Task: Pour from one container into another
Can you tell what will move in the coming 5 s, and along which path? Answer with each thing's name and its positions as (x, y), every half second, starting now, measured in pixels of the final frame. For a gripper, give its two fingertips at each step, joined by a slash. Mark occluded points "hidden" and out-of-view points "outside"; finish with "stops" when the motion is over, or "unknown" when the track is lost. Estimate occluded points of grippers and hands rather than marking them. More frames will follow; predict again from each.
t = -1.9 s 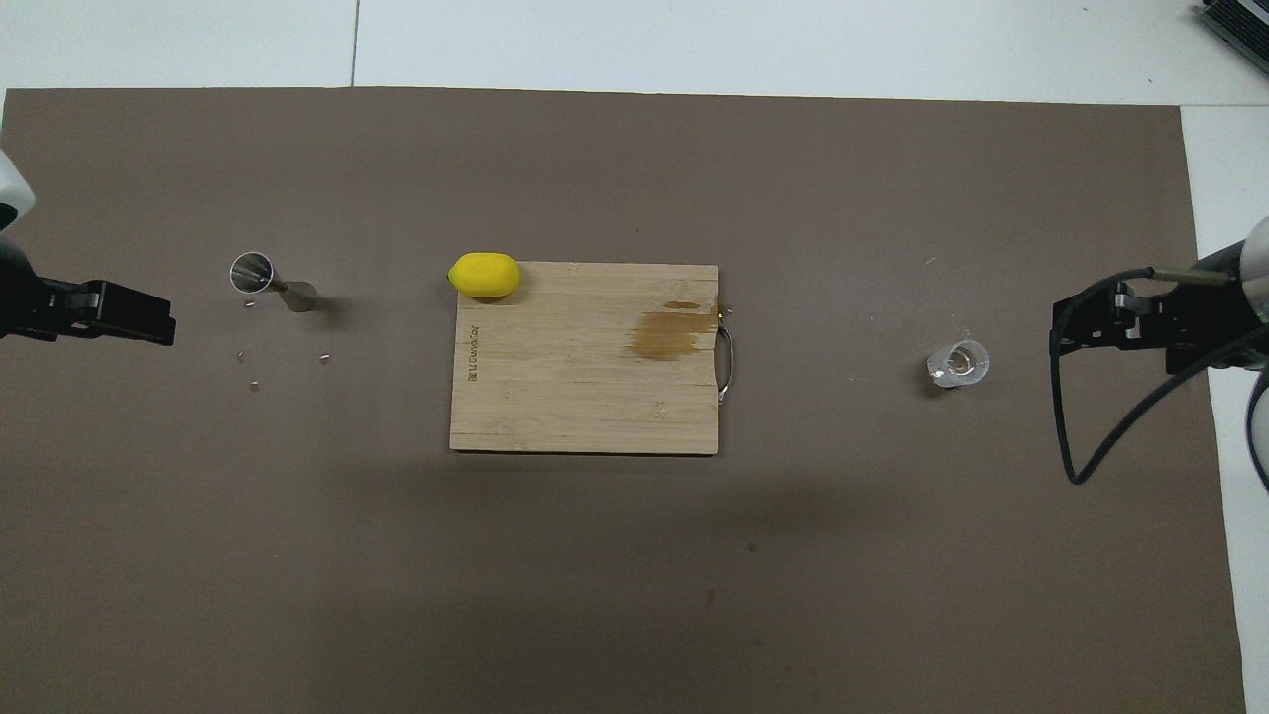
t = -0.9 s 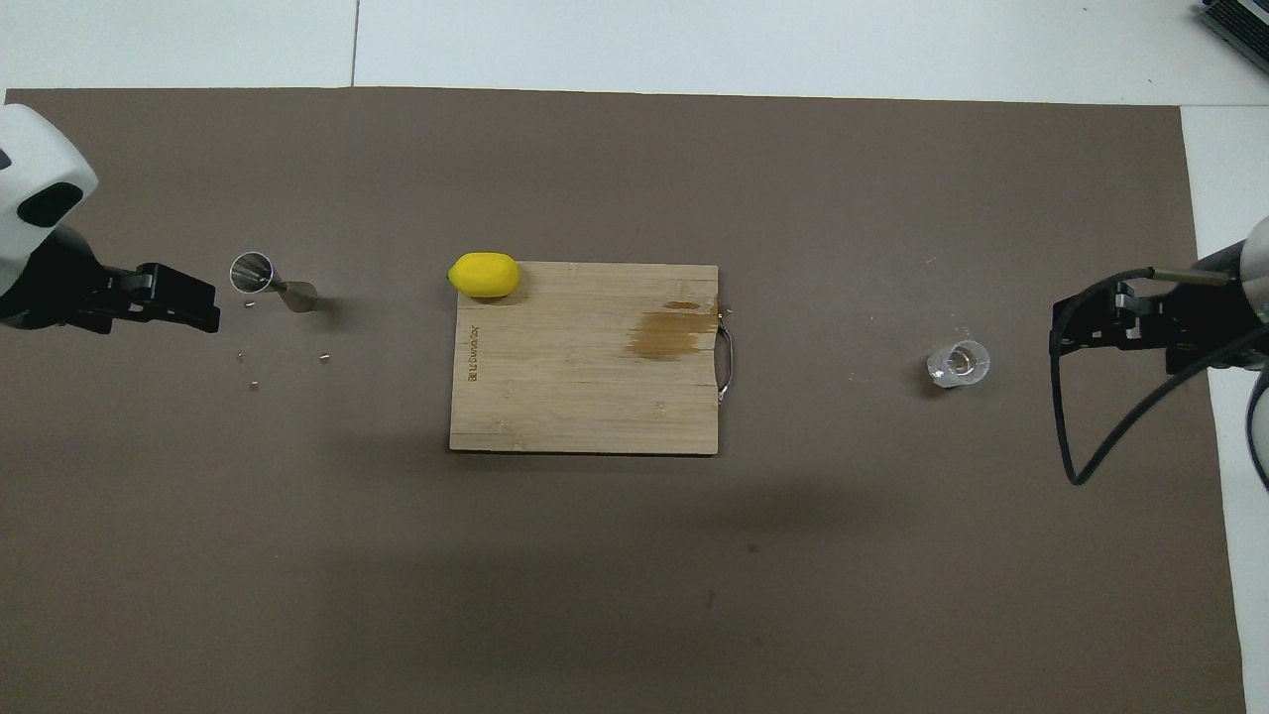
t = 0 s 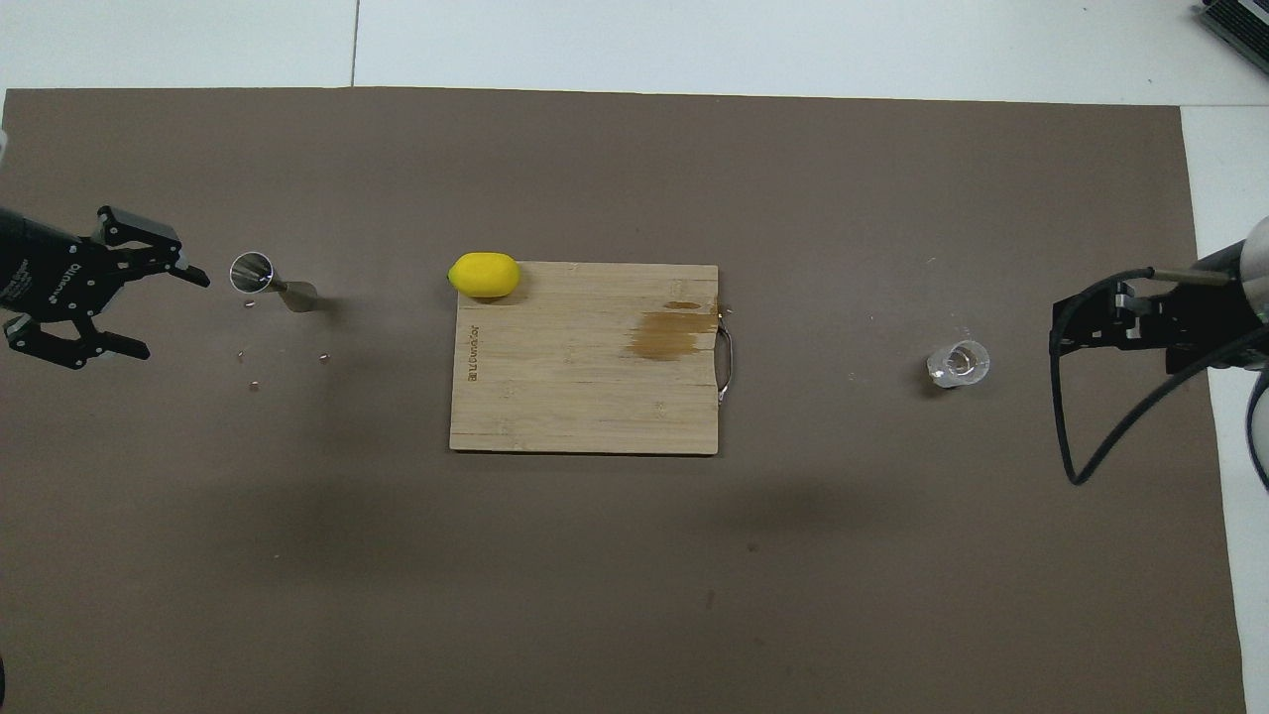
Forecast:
steel jigger: (272, 282) (272, 282) (272, 282) (272, 282) (272, 282) (272, 282) (273, 285) (275, 287) (297, 285) (364, 271) (486, 260)
robot's left gripper: (204, 273)/(148, 340) (183, 254)/(174, 337) (184, 252)/(200, 327) (199, 253)/(225, 319) (223, 248)/(251, 313) (238, 249)/(267, 312) (249, 250)/(275, 305) (260, 259)/(276, 293) (276, 260)/(291, 293) (344, 238)/(357, 276) (482, 226)/(499, 264)
robot's right gripper: (1167, 361)/(1057, 343) (1167, 361)/(1057, 343) (1167, 361)/(1057, 343) (1167, 361)/(1057, 343) (1167, 361)/(1057, 343) (1167, 361)/(1057, 343) (1167, 361)/(1057, 343) (1167, 361)/(1057, 343) (1167, 361)/(1057, 343) (1159, 356)/(1059, 336) (1127, 352)/(1047, 297)

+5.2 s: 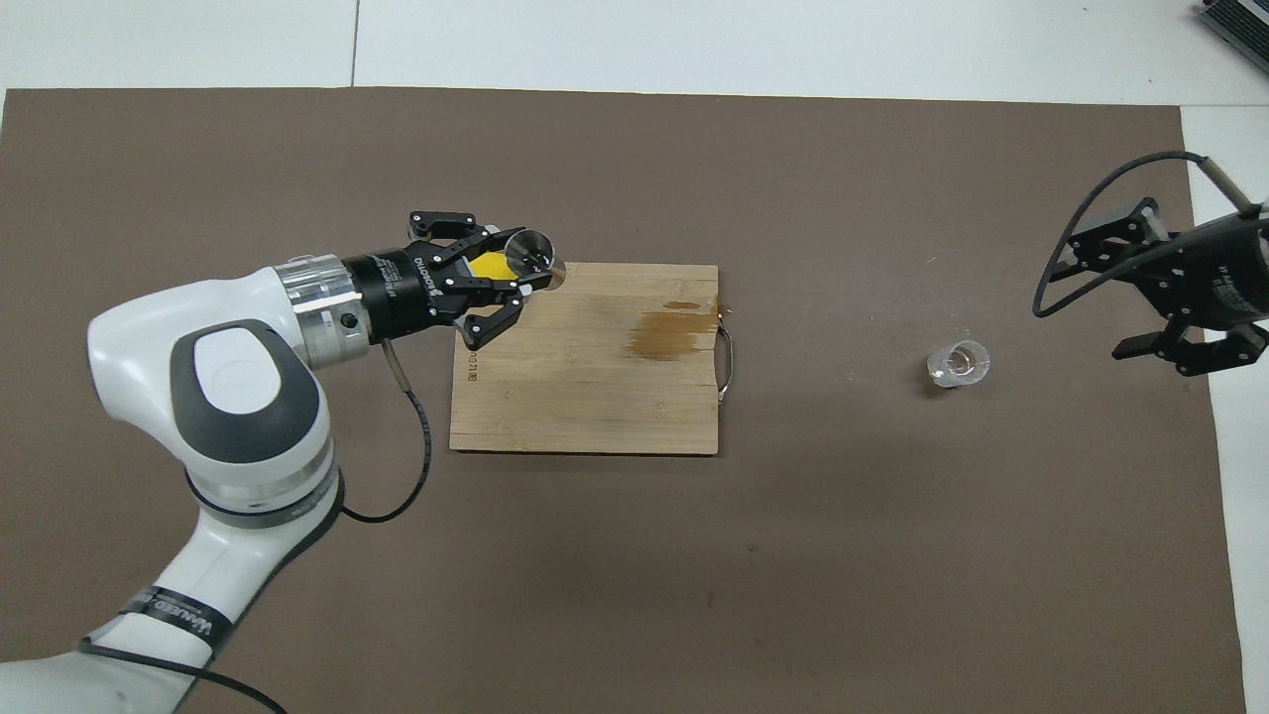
steel jigger: (535, 258) (624, 291) (673, 312) stops
small clear glass: (958, 365) (958, 365) (958, 365) (958, 365) (958, 365) (958, 365) (958, 365) (958, 365) (959, 363) (933, 335) (874, 293)
robot's left gripper: (529, 229)/(550, 266) (621, 274)/(648, 306) (668, 286)/(694, 317) (672, 284)/(696, 316) (666, 283)/(697, 323) (657, 266)/(703, 327) (654, 233)/(704, 302) (594, 187)/(625, 270) (516, 175)/(515, 264) (413, 151)/(392, 234) (297, 201)/(235, 251)
robot's right gripper: (1116, 346)/(1055, 276) (1086, 360)/(1051, 283) (1052, 363)/(1031, 290) (1020, 372)/(1001, 305) (992, 389)/(971, 324) (974, 399)/(954, 335) (965, 396)/(949, 331) (959, 387)/(950, 333) (954, 379)/(950, 343) (950, 356)/(947, 318) (871, 317)/(867, 276)

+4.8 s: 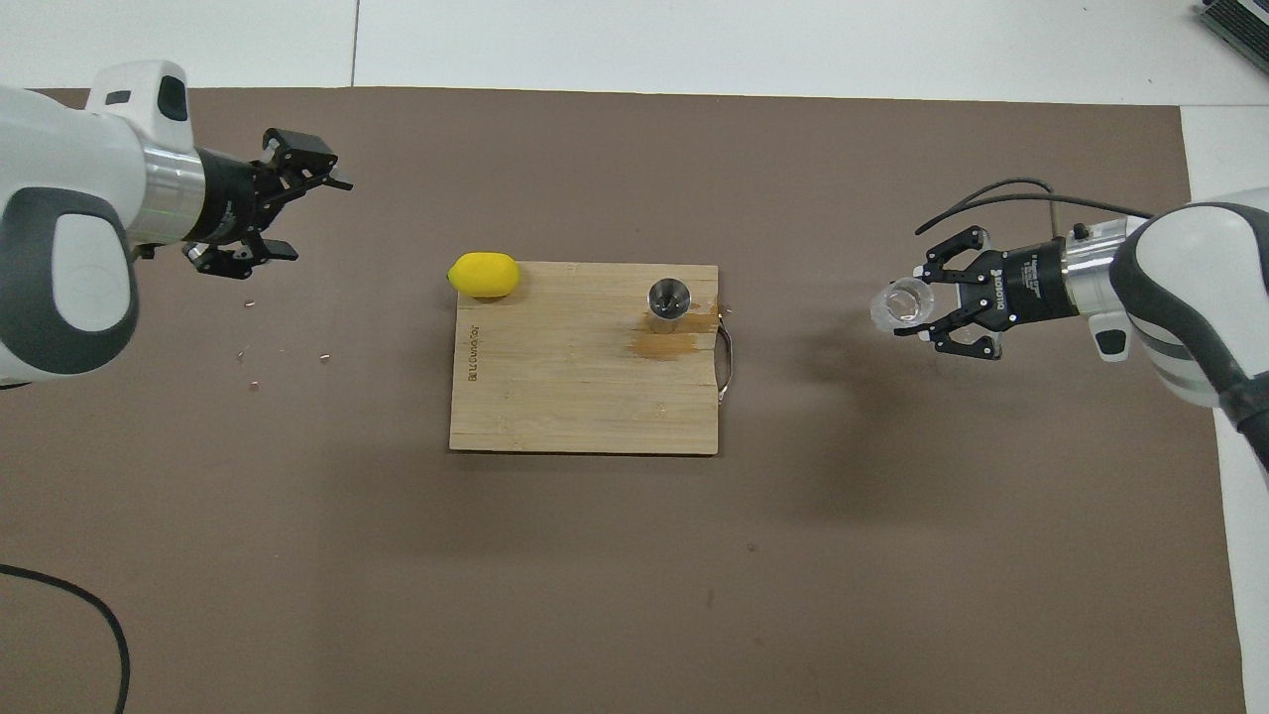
small clear glass: (902, 305) (819, 269) (748, 275) (728, 281) (712, 286) (706, 288) (704, 290) (706, 293) (703, 291) (701, 287) (712, 277)
robot's left gripper: (344, 177)/(294, 241) (254, 264)/(167, 277) (180, 353)/(74, 349) (160, 349)/(50, 345) stops
robot's right gripper: (899, 328)/(895, 289) (818, 297)/(817, 257) (758, 301)/(756, 262) (740, 304)/(734, 265) (730, 305)/(723, 266) (727, 304)/(718, 265) (732, 304)/(720, 266) (737, 304)/(723, 267) (736, 304)/(721, 267) (727, 303)/(713, 265) (730, 296)/(720, 257)

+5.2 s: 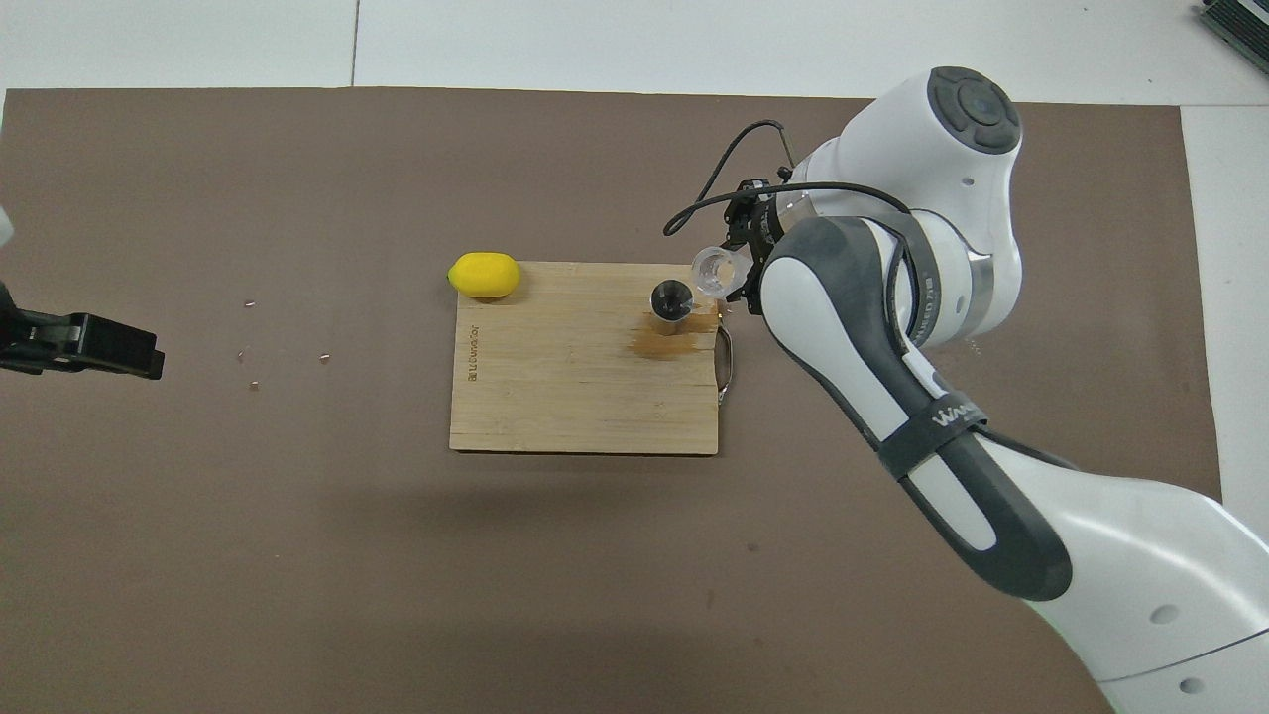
small clear glass: (718, 272) (761, 274) (892, 315) (938, 348) (953, 354) stops
robot's right gripper: (735, 292)/(725, 253) (821, 307)/(815, 269) (903, 343)/(898, 307) (941, 370)/(938, 335) (976, 385)/(972, 324) (1041, 394)/(1020, 327) (1063, 404)/(1000, 364) (1001, 378)/(928, 352) (1062, 339)/(972, 316) (1094, 316)/(991, 294) (1105, 334)/(999, 313)

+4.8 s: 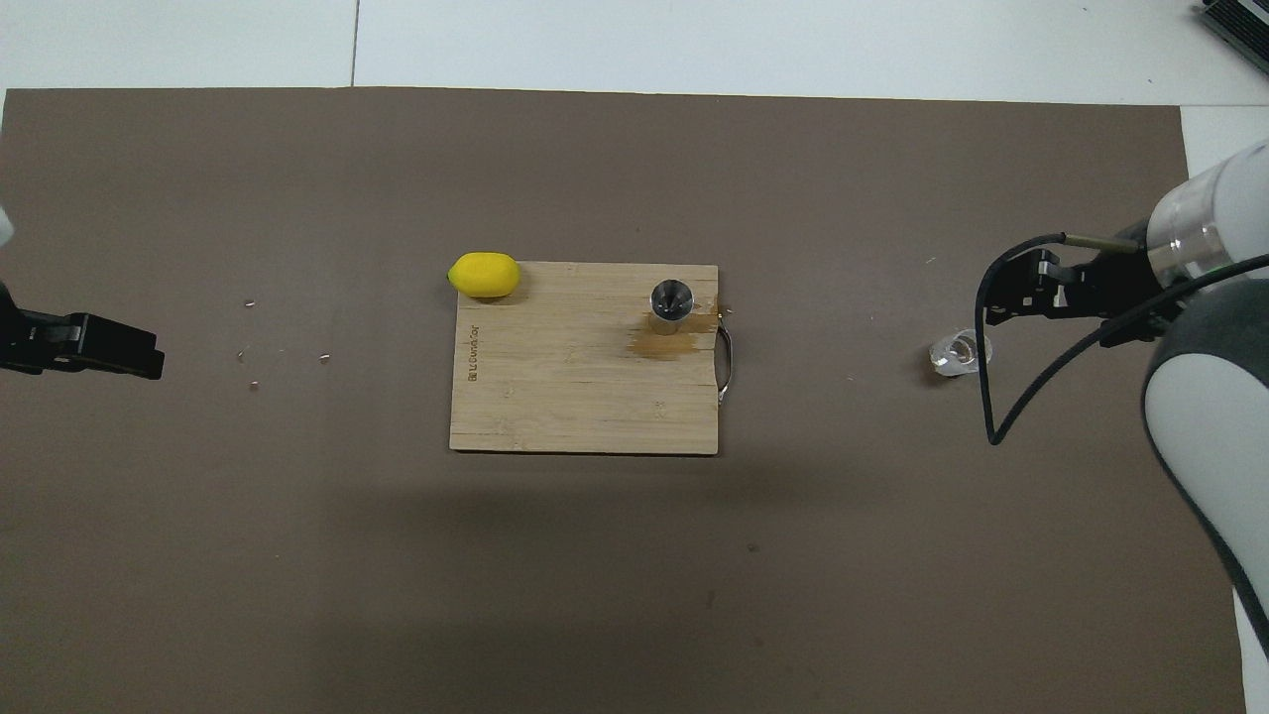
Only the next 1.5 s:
robot's right gripper: (1100, 333)/(994, 313) (1108, 333)/(1001, 313) (1124, 325)/(1018, 303) (1129, 337)/(1021, 317)

